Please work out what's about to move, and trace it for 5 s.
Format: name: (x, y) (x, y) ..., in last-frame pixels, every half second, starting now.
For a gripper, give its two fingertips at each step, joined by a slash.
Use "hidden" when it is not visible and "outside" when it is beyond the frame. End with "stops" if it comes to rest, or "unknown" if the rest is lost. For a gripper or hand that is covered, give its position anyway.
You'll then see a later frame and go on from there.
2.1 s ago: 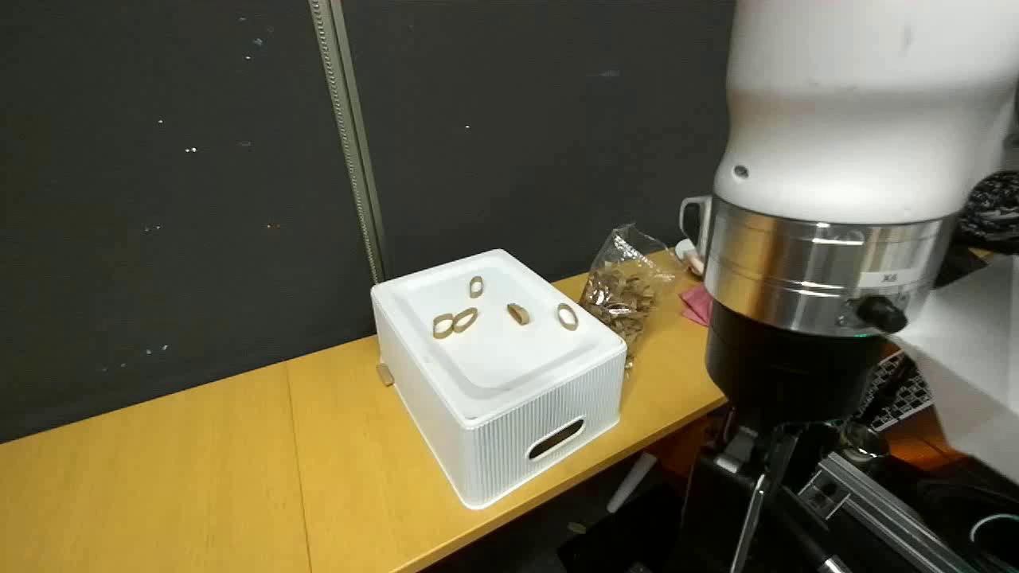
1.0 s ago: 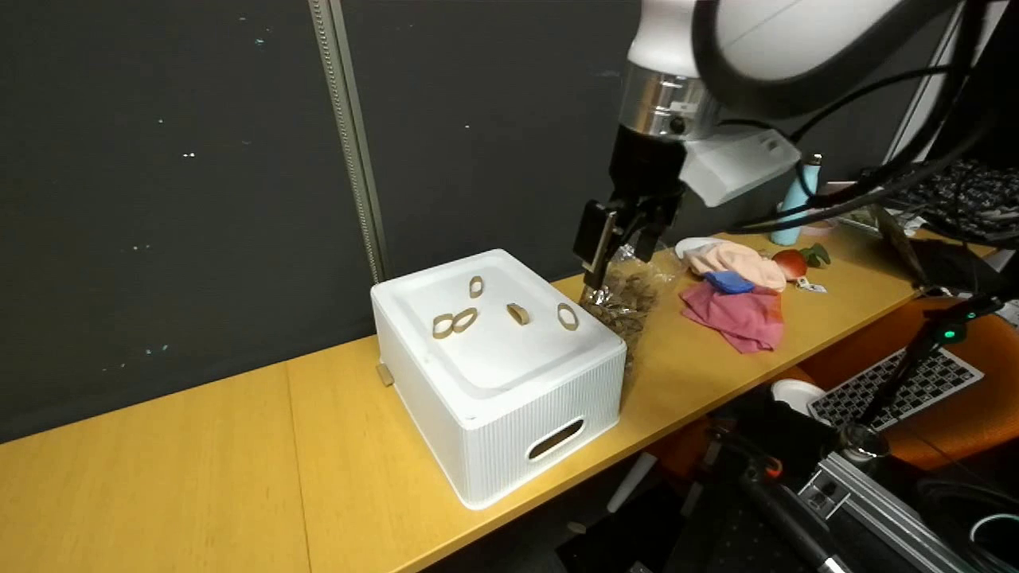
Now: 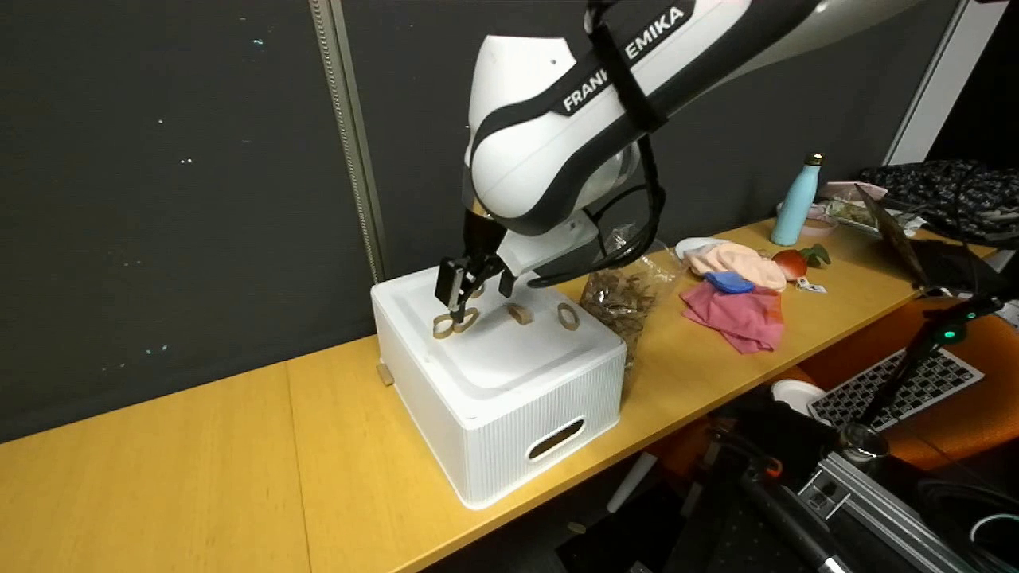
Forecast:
tan rubber band: (465, 320) (465, 320) (466, 320) (469, 321) (471, 296) (467, 311) (513, 293) (642, 244) (698, 211) (682, 219) (664, 253)
gripper: (503, 293)/(459, 317) (493, 305)/(449, 327) (483, 320)/(455, 333) (472, 325)/(470, 326) (470, 294)/(469, 295) (469, 310)/(468, 310) (513, 294)/(512, 294) (642, 247)/(641, 247) (704, 211)/(703, 211) (683, 221)/(682, 221) (666, 256)/(665, 256)

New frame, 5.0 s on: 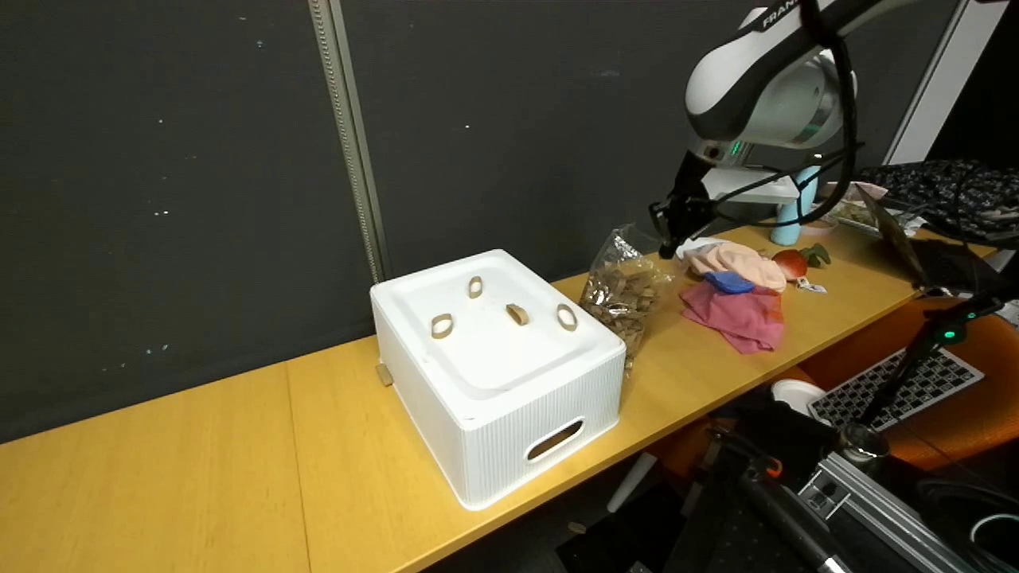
tan rubber band: (517, 314) (517, 314) (517, 314) (517, 314) (517, 314) (517, 314) (517, 314) (519, 316) (534, 298) (563, 262) (647, 216)
gripper: (666, 256)/(665, 256) (662, 224)/(638, 224) (651, 202)/(608, 200) (582, 229)/(535, 231) (560, 265)/(511, 273) (546, 292)/(498, 303) (548, 304)/(501, 316) (536, 317)/(516, 323) (526, 316)/(524, 317) (571, 266)/(570, 266) (658, 215)/(657, 215)

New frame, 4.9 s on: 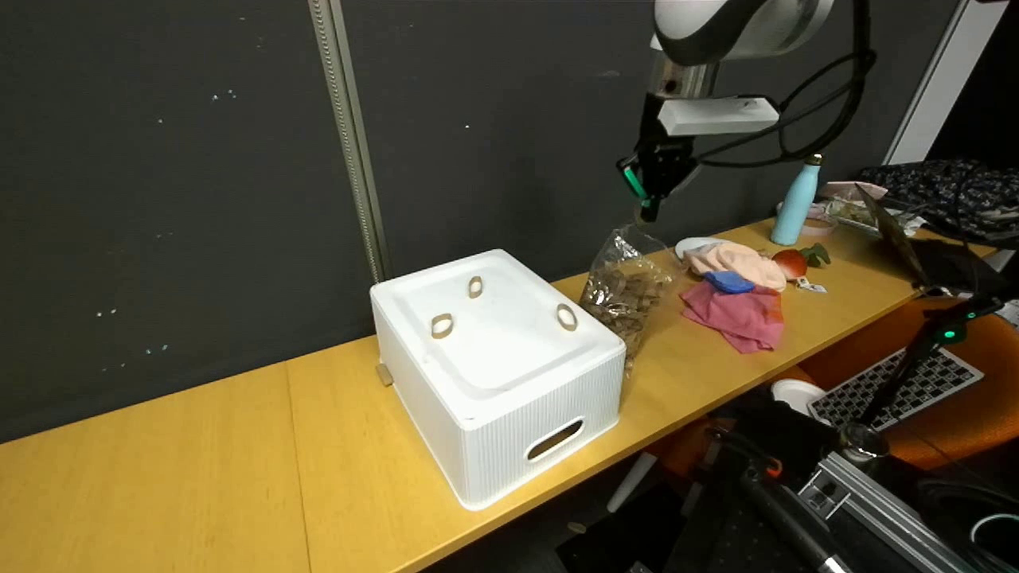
tan rubber band: (643, 215) (673, 222) hidden hidden hidden hidden hidden hidden hidden hidden hidden
gripper: (650, 219)/(648, 219) (681, 225)/(679, 225) (681, 246)/(673, 247) (686, 237)/(651, 241) (625, 205)/(576, 212) (566, 217)/(520, 226) (525, 254)/(481, 268) (516, 264)/(472, 280) (516, 275)/(473, 292) (497, 283)/(476, 292) (486, 288)/(486, 288)

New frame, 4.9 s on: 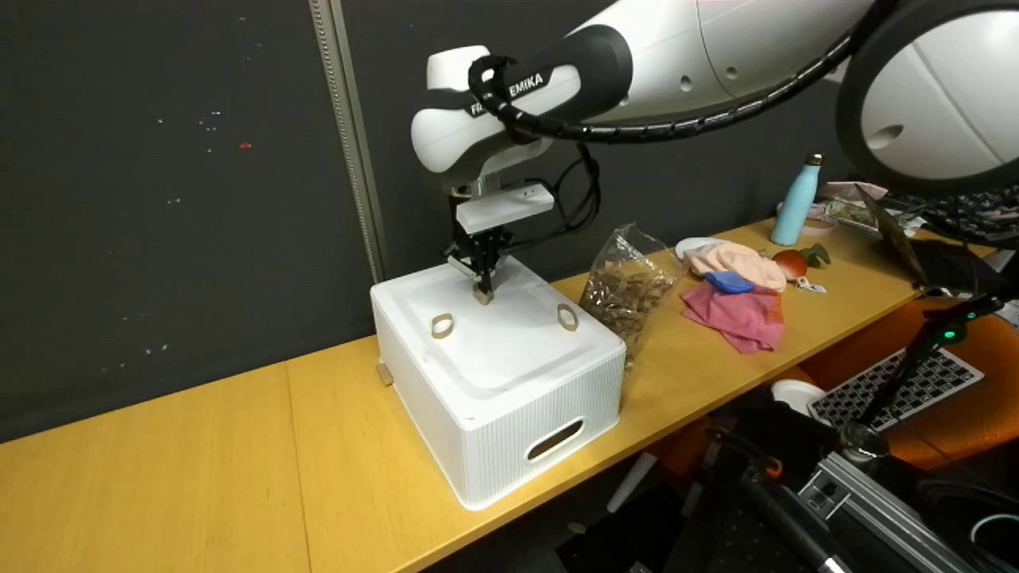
tan rubber band: (482, 293) (458, 291) (430, 294) (439, 311) (453, 329) (454, 332) (453, 333) (452, 334) (450, 329) (448, 306) (474, 288)
tan rubber band: (443, 325) (443, 325) (443, 325) (443, 325) (443, 325) (442, 326) (441, 327) (440, 328) (438, 324) (444, 308) (473, 288)
gripper: (487, 288)/(486, 288) (461, 283)/(461, 283) (436, 287)/(435, 287) (444, 304)/(443, 305) (455, 315)/(455, 315) (459, 320)/(458, 321) (471, 319)/(447, 331) (466, 320)/(445, 331) (453, 324)/(453, 324) (447, 297)/(446, 298) (480, 283)/(479, 283)

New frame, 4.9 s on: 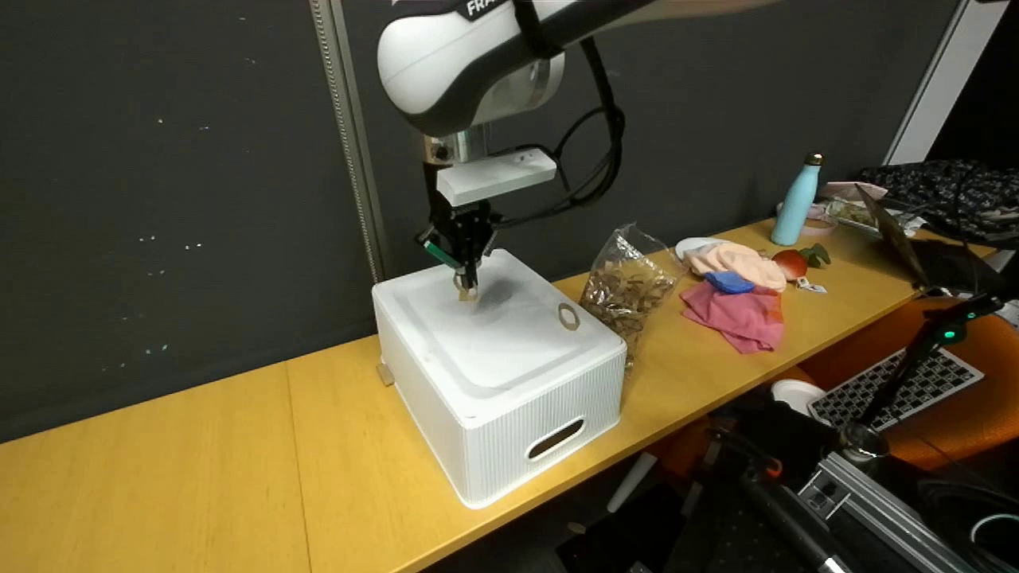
tan rubber band: (466, 288) (523, 291) (535, 314) (551, 321) (560, 326) (558, 326) (558, 326) (559, 326) (564, 324) (569, 320) (568, 315)
tan rubber band: (465, 288) (520, 291) (532, 312) (543, 317) (549, 320) (549, 320) (548, 320) (548, 320) (545, 318) stops
gripper: (472, 282)/(471, 283) (530, 286)/(529, 286) (538, 307)/(537, 308) (560, 319)/(559, 319) (565, 313)/(563, 314) (583, 305)/(559, 314) (594, 301)/(551, 317) (592, 308)/(548, 325) (587, 317)/(554, 330) (575, 320)/(569, 322) (571, 302)/(569, 303)

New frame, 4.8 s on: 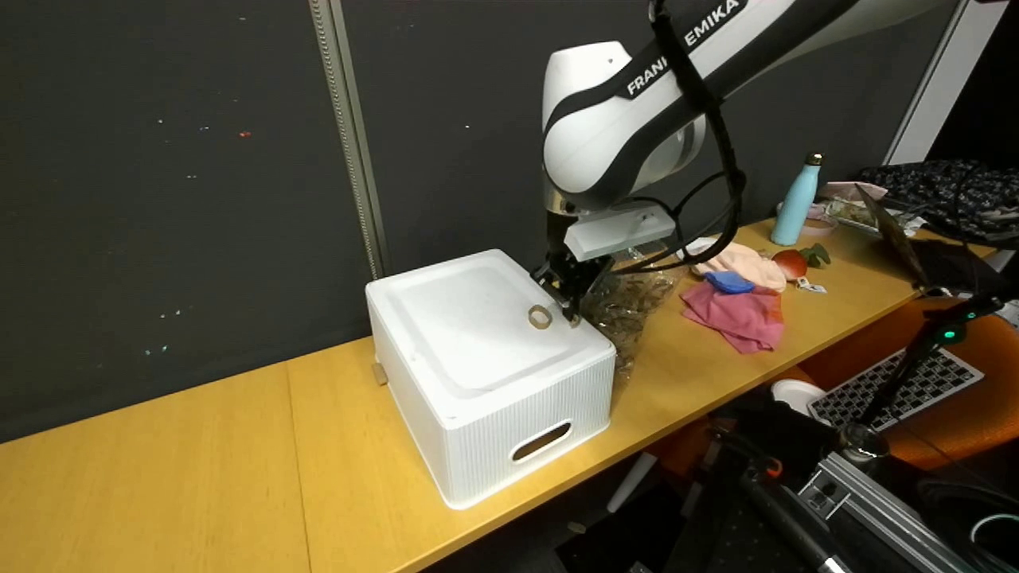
tan rubber band: (572, 315) (564, 314) (556, 313) (550, 312) (547, 314) (548, 309) (560, 278) (572, 247) (651, 212) (666, 238) hidden
tan rubber band: (540, 317) (540, 317) (540, 317) (540, 317) (540, 317) (544, 310) (556, 277) (569, 244) (648, 209) (663, 237) hidden
tan rubber band: (573, 312) (565, 311) (558, 310) (552, 309) (550, 311) (552, 307) (564, 276) (576, 246) (654, 209) (668, 237) hidden
gripper: (572, 315)/(570, 315) (570, 290)/(569, 291) (561, 300)/(559, 301) (551, 309)/(546, 311) (558, 307)/(533, 317) (552, 315)/(540, 320) (544, 311)/(542, 311) (574, 251)/(572, 252) (654, 212)/(652, 212) (673, 240)/(670, 240) (660, 260)/(657, 261)

